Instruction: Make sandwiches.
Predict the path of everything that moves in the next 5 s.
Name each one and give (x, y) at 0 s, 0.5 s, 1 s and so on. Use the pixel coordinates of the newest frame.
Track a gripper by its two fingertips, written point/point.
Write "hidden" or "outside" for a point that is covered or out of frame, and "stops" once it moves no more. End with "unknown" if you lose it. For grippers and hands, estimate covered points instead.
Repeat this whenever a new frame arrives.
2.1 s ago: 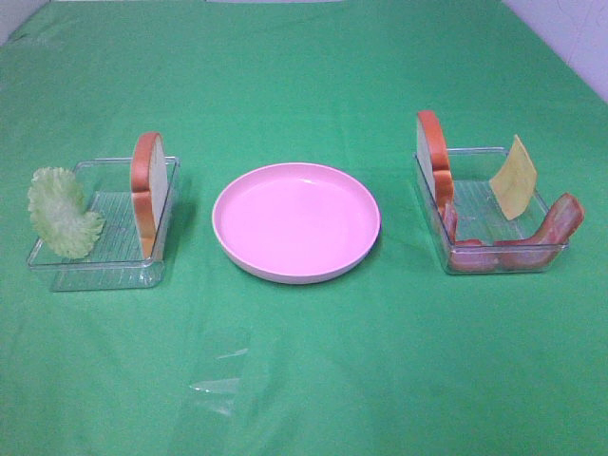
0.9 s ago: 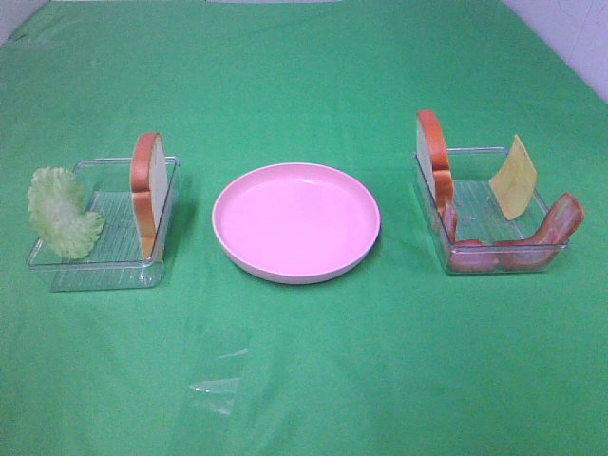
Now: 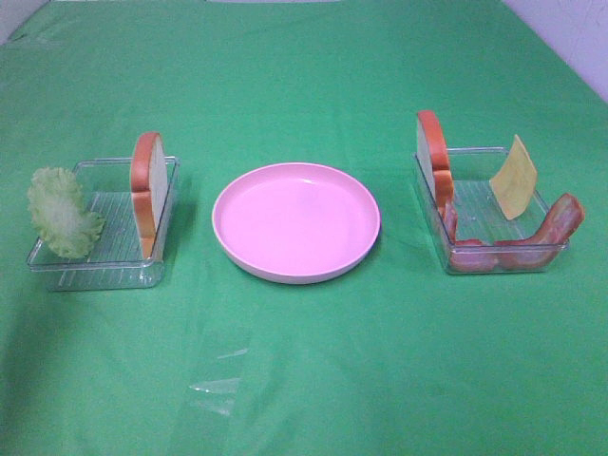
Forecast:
white bread slice: (149, 194) (149, 194) (149, 194) (149, 194) (149, 194) (149, 194) (149, 194) (144, 197) (147, 158) (156, 119) (228, 145)
left gripper: outside outside (11, 95)/(89, 78) (92, 113)/(186, 99) (97, 154)/(188, 150) (100, 184)/(188, 184) (118, 187)/(169, 188) (127, 183)/(155, 188) (126, 137)/(156, 144) (129, 93)/(162, 102) (199, 124)/(231, 128)

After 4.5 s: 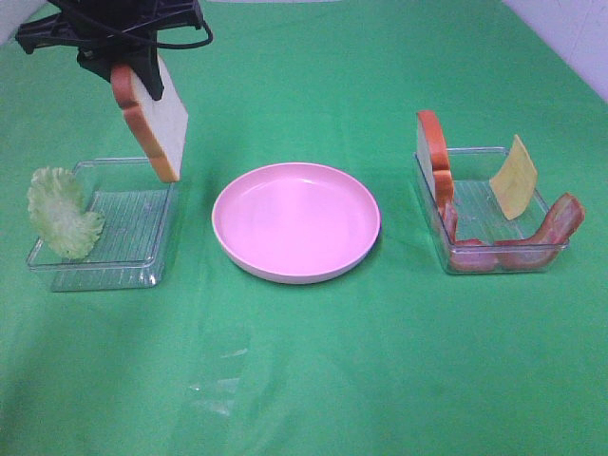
white bread slice: (151, 118) (223, 143) (295, 168) (295, 182) (295, 197) (295, 211) (287, 220) stops
left gripper: (124, 91)/(158, 100) (194, 122)/(227, 126) (264, 152)/(295, 152) (257, 169)/(303, 162) (250, 185)/(310, 172) (241, 196)/(315, 178) (195, 130)/(274, 124) (90, 55)/(175, 47) (0, 117)/(68, 107) (0, 163)/(73, 156) (5, 190)/(73, 188)

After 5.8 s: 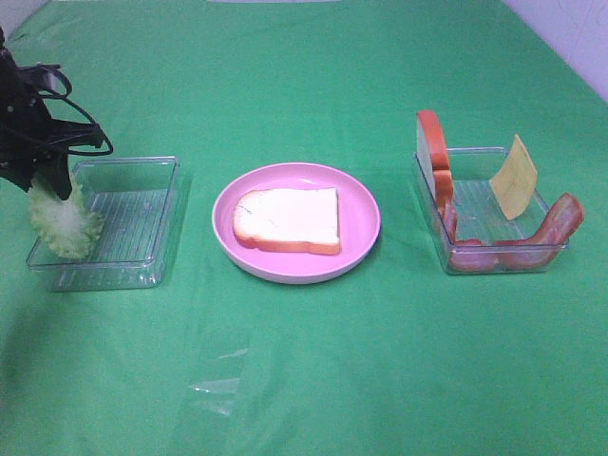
green lettuce leaf: (64, 214) (66, 211) (80, 167) (186, 147) (292, 126) (315, 179) (320, 214) (304, 219) (300, 220) stops
left gripper: (27, 192)/(66, 199) (45, 189)/(62, 195) (64, 142)/(81, 149) (171, 124)/(187, 128) (278, 105)/(293, 107) (302, 157)/(315, 160) (303, 192)/(314, 196) (276, 191)/(300, 194) (259, 170)/(326, 167) (231, 102)/(316, 101) (95, 82)/(192, 83)

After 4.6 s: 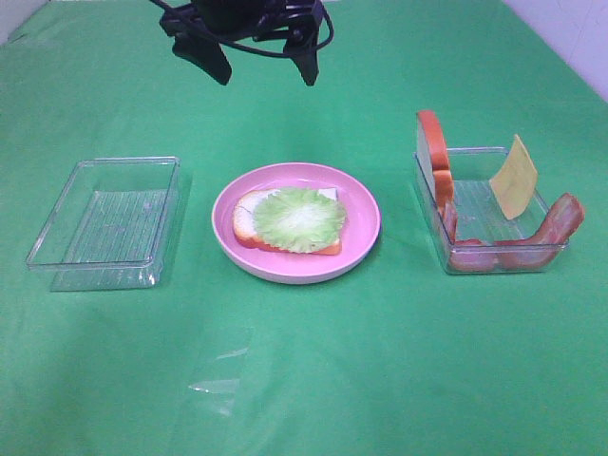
left gripper: (225, 85)/(311, 85) (62, 81)/(162, 82) outside outside outside outside outside outside outside outside outside

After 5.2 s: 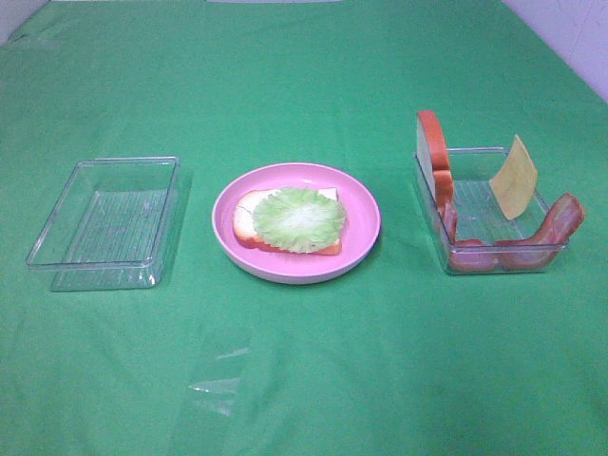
bacon strip: (544, 237) (544, 237) (544, 237) (544, 237) (544, 237) (544, 237) (544, 237) (545, 237) (546, 234) (580, 167) (514, 129)
right gripper: outside (577, 219)/(606, 226) (558, 199)/(606, 206) (546, 195)/(606, 201) (534, 193)/(606, 198) (529, 202)/(605, 207) (528, 212)/(602, 220) (554, 215)/(581, 213) (566, 210)/(577, 207) (599, 137)/(606, 135) outside

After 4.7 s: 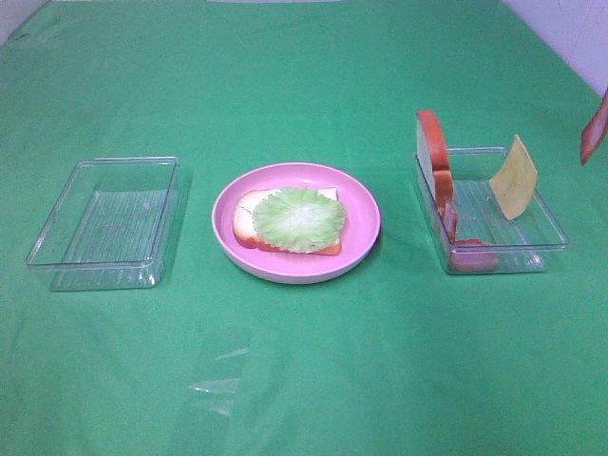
bacon strip: (602, 122) (437, 136) (299, 163) (255, 191) (270, 202) (284, 207) (289, 209) (295, 213) stops
right gripper: outside outside (298, 142)/(310, 138) (254, 178)/(265, 173) (283, 192)/(293, 187) (309, 200)/(318, 194) (300, 201)/(326, 192) (288, 209)/(355, 180) (329, 163)/(404, 125) (377, 118)/(460, 81) (427, 89)/(517, 65)

